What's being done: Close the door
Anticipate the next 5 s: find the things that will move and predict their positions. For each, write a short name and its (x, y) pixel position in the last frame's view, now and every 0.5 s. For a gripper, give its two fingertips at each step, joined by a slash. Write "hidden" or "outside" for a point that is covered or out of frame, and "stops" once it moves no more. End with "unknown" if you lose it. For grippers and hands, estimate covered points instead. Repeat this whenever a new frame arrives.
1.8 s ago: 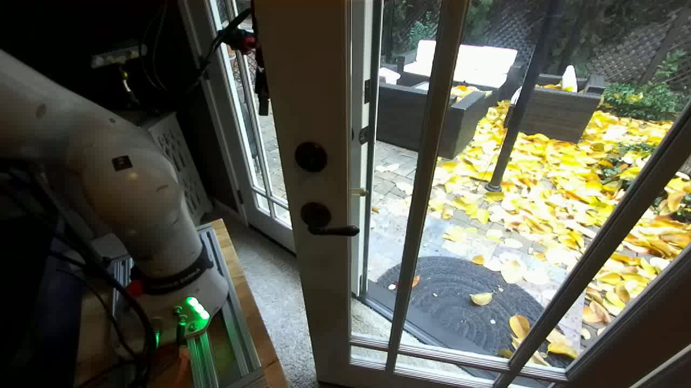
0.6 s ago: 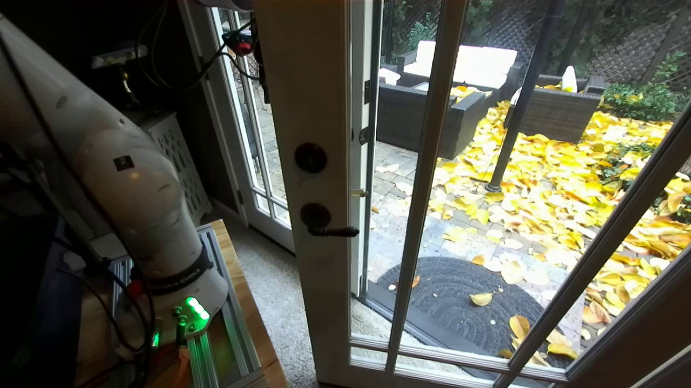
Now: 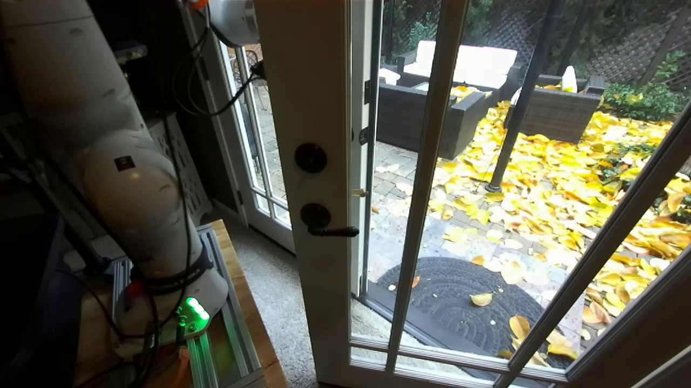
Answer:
black robot gripper: (295, 113)/(299, 112) (303, 117)/(307, 116) (311, 121)/(315, 120) (315, 125)/(319, 124) (318, 131)/(322, 130) (321, 135)/(325, 134) (322, 136)/(326, 135) (322, 136)/(326, 135) (321, 136)/(325, 135) (317, 135)/(321, 134) (304, 132)/(308, 131)

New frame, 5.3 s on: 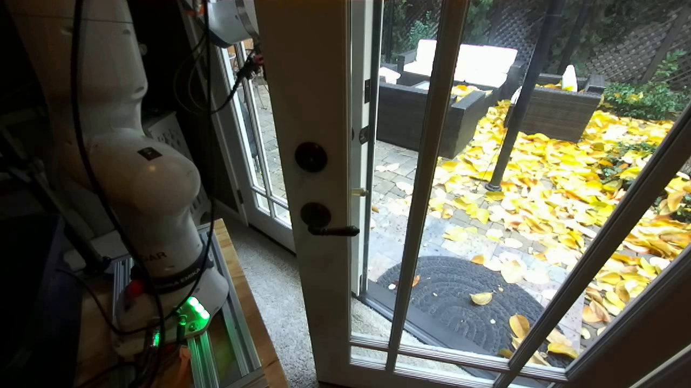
white glass-paned door: (471, 194) (471, 194) (471, 194) (471, 194) (471, 194) (471, 194) (473, 193) (478, 191) (487, 188) (496, 184) (500, 182)
black robot gripper: (289, 128)/(294, 127) (265, 126)/(269, 125) (245, 124)/(250, 123) (233, 118)/(239, 117) (222, 112)/(229, 111) (232, 107)/(239, 106) (265, 100)/(271, 98) (291, 86)/(295, 82) (312, 71)/(316, 67) (329, 64)/(333, 60) (335, 61)/(338, 57)

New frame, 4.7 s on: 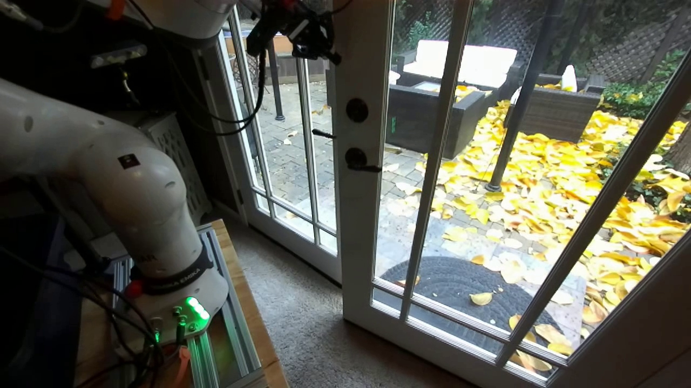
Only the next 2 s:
black robot gripper: (336, 63)/(339, 58) (335, 60)/(338, 56) (337, 60)/(340, 56) (347, 50)/(350, 45) (357, 39)/(361, 34)

